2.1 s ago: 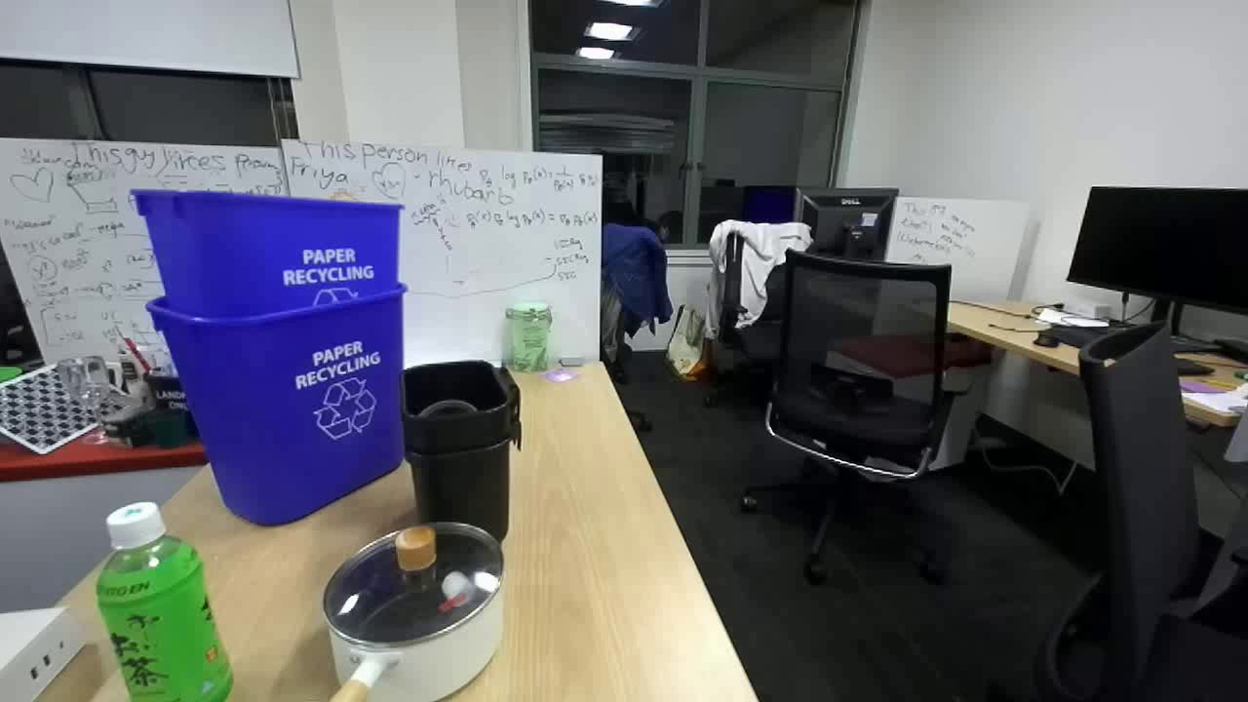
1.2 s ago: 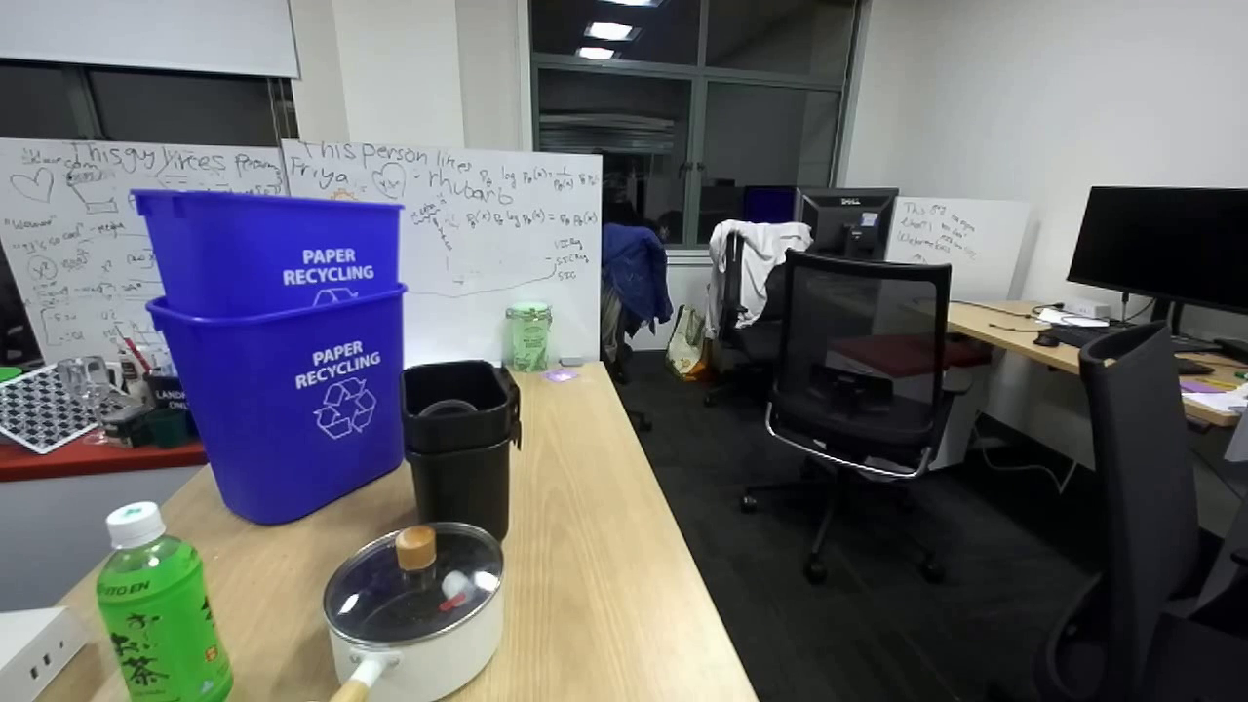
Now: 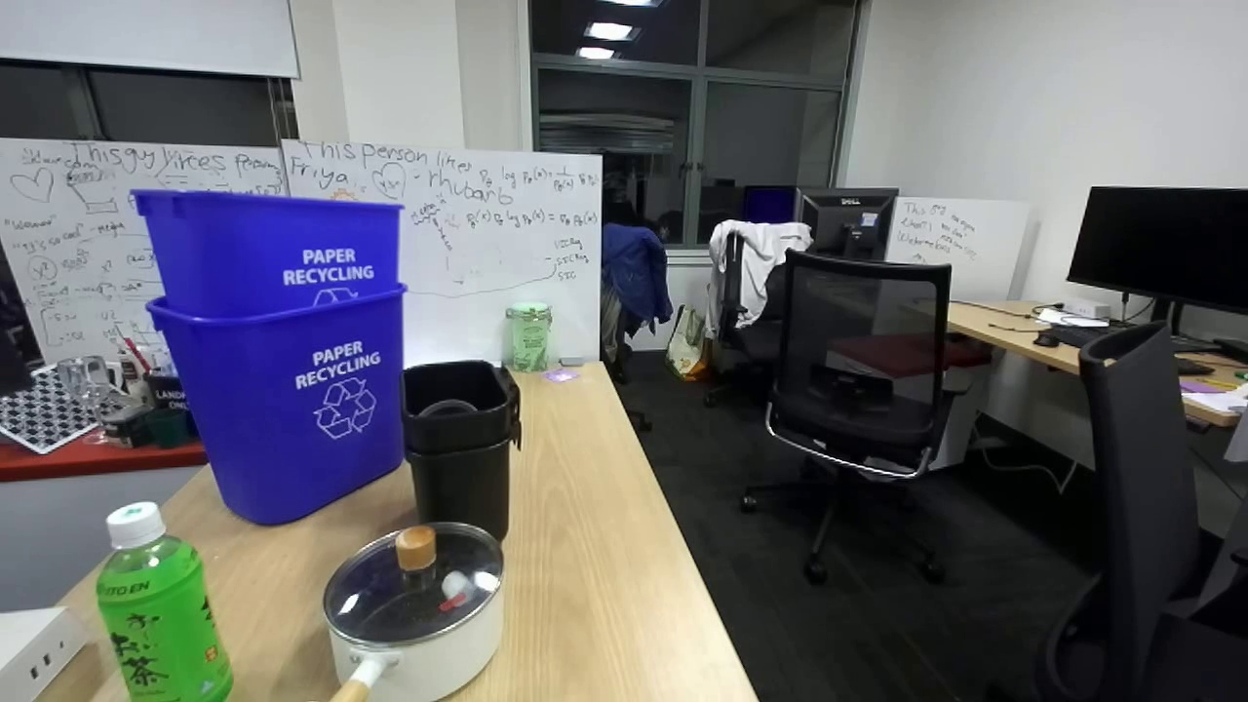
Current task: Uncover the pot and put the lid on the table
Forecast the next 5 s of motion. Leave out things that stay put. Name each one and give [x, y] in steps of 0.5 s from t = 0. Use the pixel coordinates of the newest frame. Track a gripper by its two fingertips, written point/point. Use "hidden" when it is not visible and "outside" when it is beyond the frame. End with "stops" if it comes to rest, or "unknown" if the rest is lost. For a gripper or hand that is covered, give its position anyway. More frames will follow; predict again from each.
gripper: outside/[22, 390] [92, 496]/[152, 458] [146, 522]/[200, 472] [149, 521]/[209, 466] [202, 559]/[269, 487] [248, 554]/[305, 481] [251, 555]/[305, 484] [253, 557]/[308, 485] [314, 538]/[363, 468] [378, 533]/[417, 467] [388, 535]/[427, 471]

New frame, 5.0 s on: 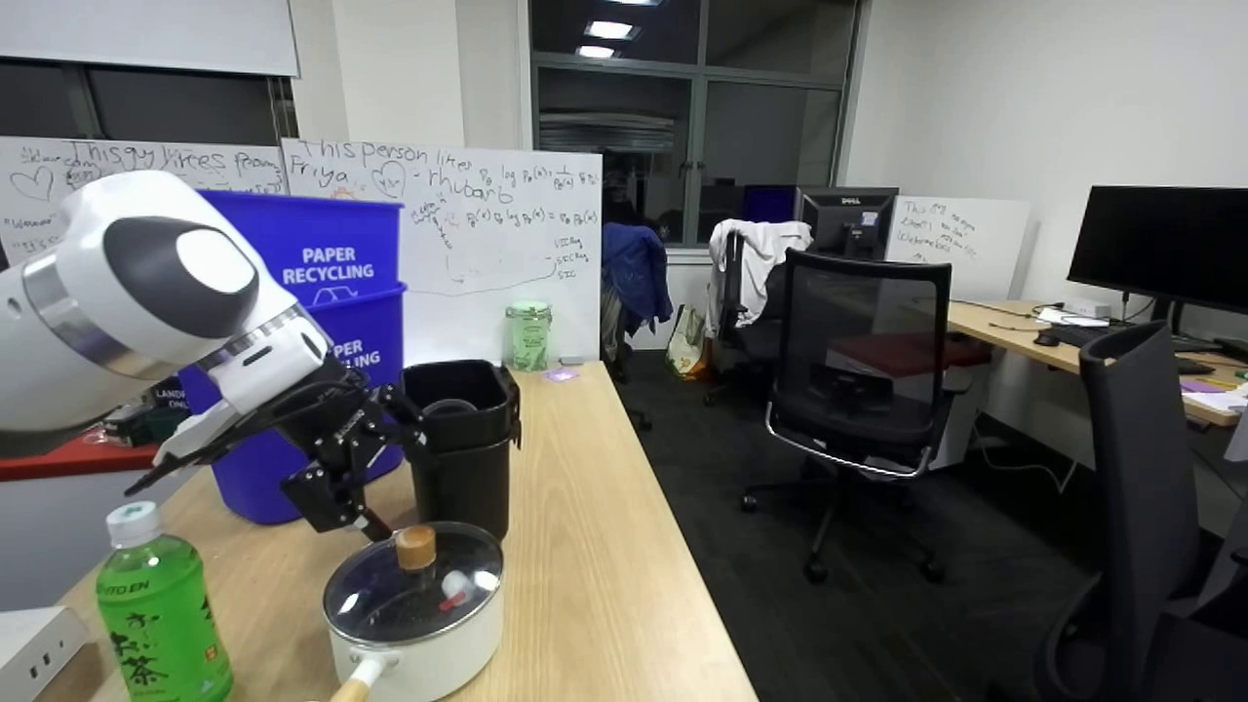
glass lid with wooden knob: [413, 579] [413, 579] [413, 579] [413, 579] [413, 579] [413, 579] [413, 579] [418, 579] [426, 574] [430, 570] [418, 551]
gripper: [388, 535]/[427, 471] [377, 543]/[427, 481] [377, 539]/[429, 477] [377, 538]/[429, 477] [377, 538]/[429, 477] [370, 556]/[432, 493] [366, 582]/[444, 526] [397, 582]/[475, 531] [404, 571]/[464, 539] [420, 551]/[456, 534] [421, 548]/[458, 532]

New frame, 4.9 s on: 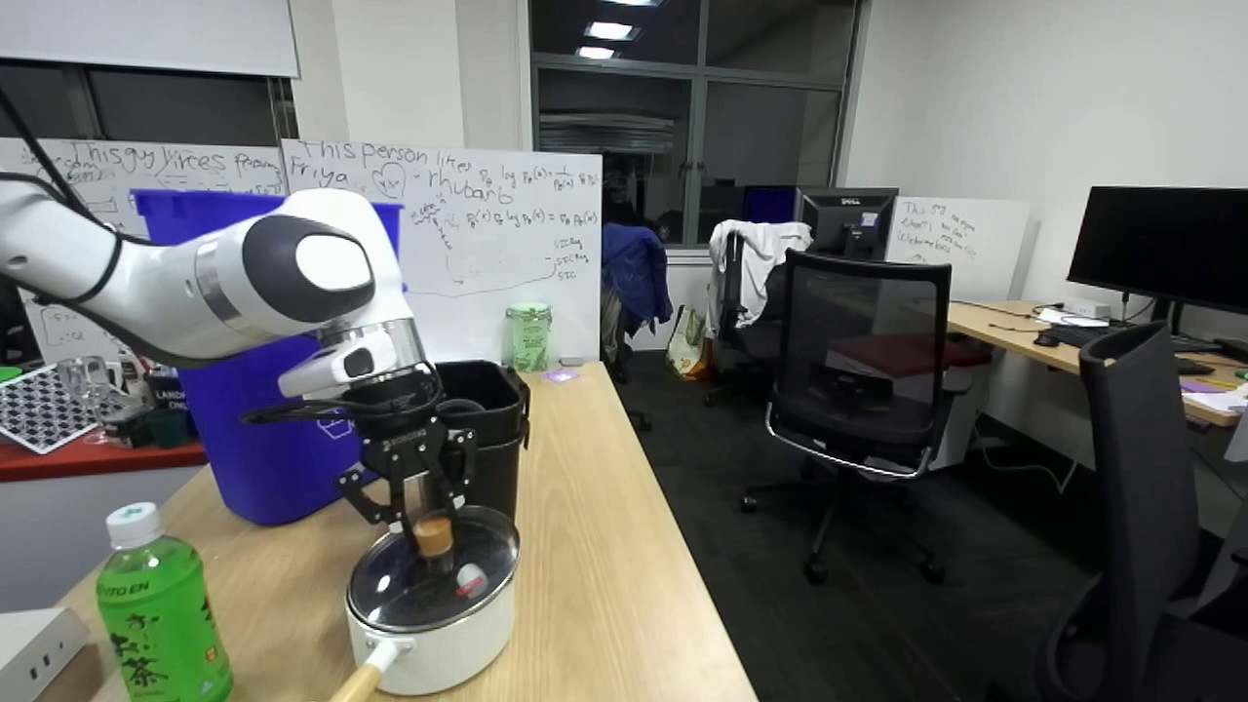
glass lid with wooden knob: [433, 566] [377, 513] [321, 460] [264, 414] [202, 400] [139, 385] [101, 376] hidden hidden hidden hidden
gripper: [421, 550]/[457, 534] [418, 525]/[457, 509] [348, 429]/[396, 417] [241, 390]/[301, 372] [103, 365]/[181, 346] [78, 351]/[160, 332] outside/[89, 336] outside outside outside outside

